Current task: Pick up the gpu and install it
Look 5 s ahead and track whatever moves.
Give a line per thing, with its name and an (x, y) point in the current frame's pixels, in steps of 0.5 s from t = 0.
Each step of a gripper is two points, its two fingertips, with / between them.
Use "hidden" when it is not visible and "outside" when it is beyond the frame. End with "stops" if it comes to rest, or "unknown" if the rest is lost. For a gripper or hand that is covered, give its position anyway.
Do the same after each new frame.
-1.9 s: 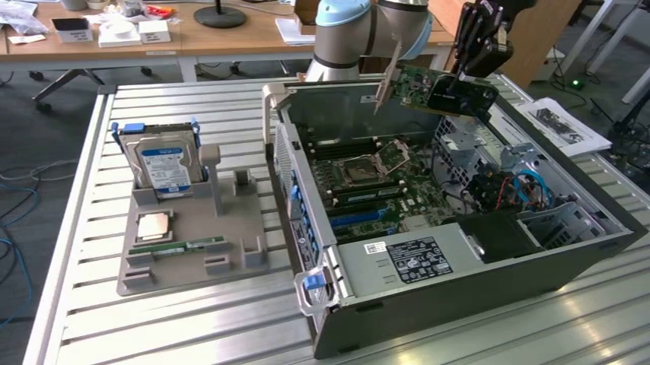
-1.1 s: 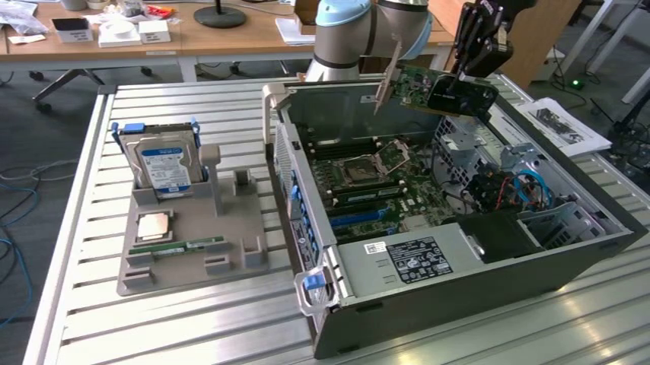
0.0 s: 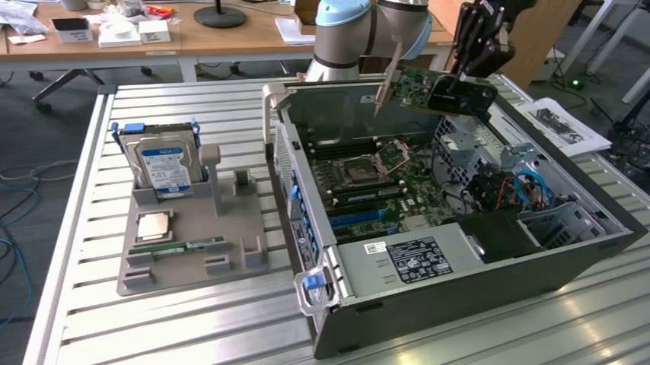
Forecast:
graphics card: (439, 91) (438, 93) (437, 94) (437, 95) (437, 96) (437, 96) (435, 98) (434, 100) (431, 102) (428, 105) (426, 107)
gripper: (452, 86)/(454, 93) (451, 86)/(454, 93) (450, 87)/(455, 94) (449, 87)/(455, 94) (449, 88)/(455, 95) (449, 88)/(455, 95) (450, 90)/(456, 97) (446, 92)/(452, 99) (444, 94)/(449, 101) (440, 96)/(446, 104) (438, 98)/(443, 105)

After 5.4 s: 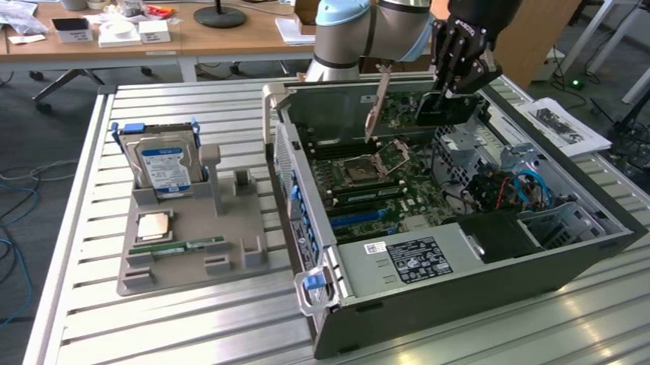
graphics card: (424, 108) (422, 111) (421, 114) (419, 117) (418, 120) (416, 124) (414, 128) (412, 130) (410, 130) (406, 131) (405, 131)
gripper: (435, 100)/(440, 108) (435, 101)/(440, 108) (434, 103)/(439, 110) (433, 107)/(437, 114) (431, 111)/(436, 118) (429, 116)/(434, 123) (427, 121)/(432, 128) (426, 123)/(431, 130) (425, 123)/(430, 130) (422, 124)/(426, 131) (419, 124)/(424, 131)

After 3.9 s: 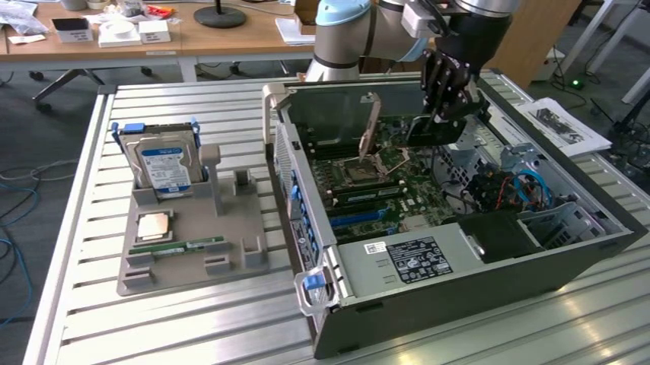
graphics card: (411, 130) (407, 130) (405, 131) (405, 131) (405, 132) (403, 135) (402, 137) (401, 138) (401, 138) (398, 140) (395, 140)
gripper: (426, 123)/(430, 130) (422, 123)/(427, 131) (419, 124)/(424, 131) (419, 124)/(424, 131) (419, 125)/(423, 132) (418, 127)/(422, 135) (417, 130)/(421, 138) (416, 132)/(420, 139) (416, 132)/(420, 139) (413, 132)/(417, 140) (410, 132)/(414, 140)

